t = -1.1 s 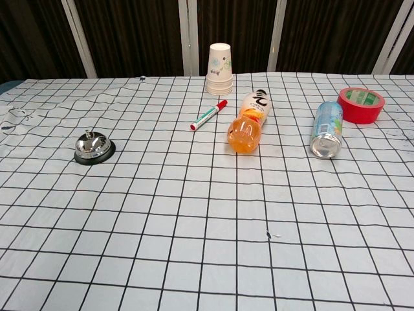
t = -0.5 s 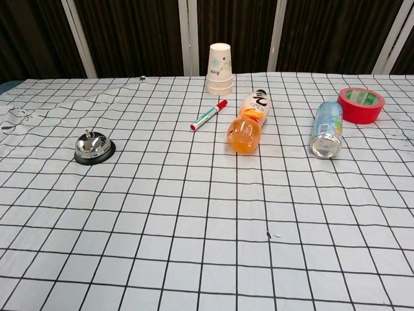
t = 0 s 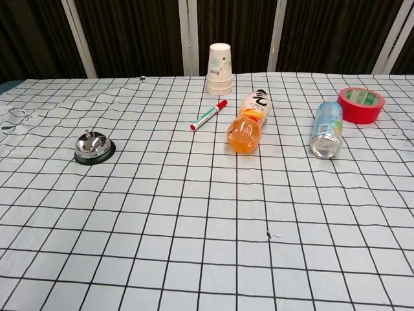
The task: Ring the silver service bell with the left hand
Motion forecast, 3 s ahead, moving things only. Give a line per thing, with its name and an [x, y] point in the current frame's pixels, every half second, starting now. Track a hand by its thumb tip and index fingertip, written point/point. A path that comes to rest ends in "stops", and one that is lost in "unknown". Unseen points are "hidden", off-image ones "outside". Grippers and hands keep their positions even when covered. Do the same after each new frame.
left robot hand: outside [16, 115]/[58, 91] [82, 135]/[112, 115] [97, 150]/[125, 133] [101, 140]/[129, 124] outside outside

